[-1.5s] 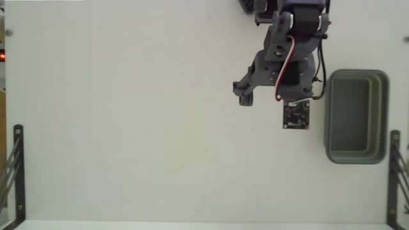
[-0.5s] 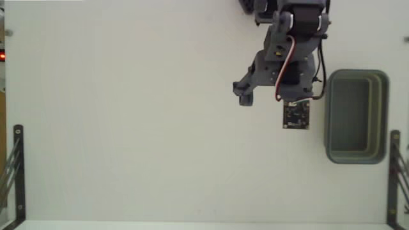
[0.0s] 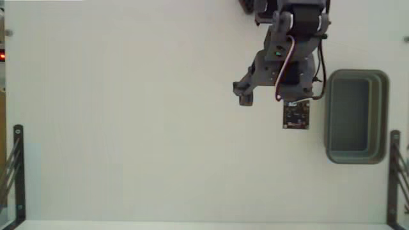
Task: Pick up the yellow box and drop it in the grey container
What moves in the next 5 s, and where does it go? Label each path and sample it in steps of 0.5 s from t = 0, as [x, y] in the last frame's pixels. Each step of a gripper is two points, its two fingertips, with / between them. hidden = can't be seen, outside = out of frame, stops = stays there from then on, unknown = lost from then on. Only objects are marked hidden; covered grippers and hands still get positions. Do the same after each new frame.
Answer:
yellow box: hidden hidden [158, 32] [162, 62] [165, 92] [167, 111] stops

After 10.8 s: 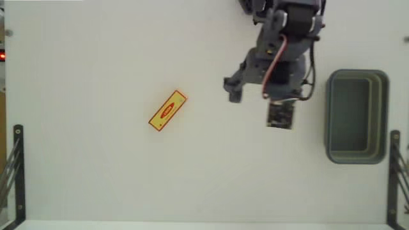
gripper: [267, 96]/[272, 46] [246, 92]/[262, 44] [226, 84]/[252, 41] [212, 75]/[245, 37] [210, 73]/[244, 37] [210, 73]/[244, 37] [207, 77]/[241, 40] [202, 83]/[237, 45] [200, 85]/[235, 47] [196, 91]/[231, 53] [193, 92]/[229, 54]

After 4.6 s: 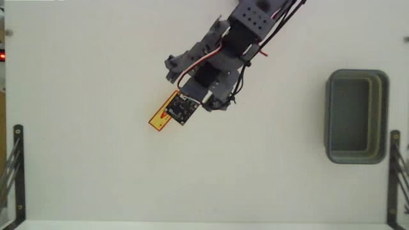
gripper: [194, 91]/[230, 53] [192, 93]/[228, 55] [187, 99]/[223, 61] [182, 105]/[218, 67] [177, 111]/[214, 72] [173, 117]/[209, 79] [168, 123]/[204, 85] [165, 126]/[201, 88] stops

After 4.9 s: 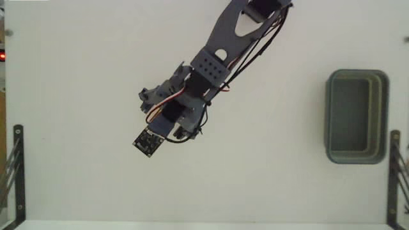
gripper: [165, 126]/[199, 90] [165, 126]/[199, 91] [165, 127]/[199, 91] [166, 125]/[200, 89] [166, 125]/[200, 89] [166, 125]/[199, 90] [166, 125]/[198, 92] [166, 126]/[196, 94] [166, 126]/[194, 95] [165, 126]/[193, 97] [165, 126]/[192, 99]

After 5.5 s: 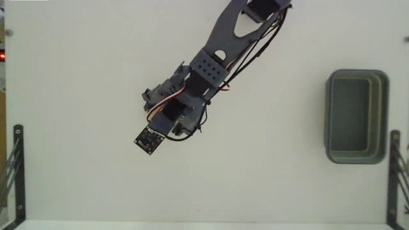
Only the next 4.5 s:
gripper: [165, 126]/[190, 101] [165, 127]/[188, 102] [165, 127]/[186, 104] [165, 127]/[185, 106] [165, 127]/[183, 108] [165, 127]/[181, 110] [164, 127]/[179, 112] [164, 127]/[178, 113] [164, 127]/[176, 115] [164, 127]/[174, 117]

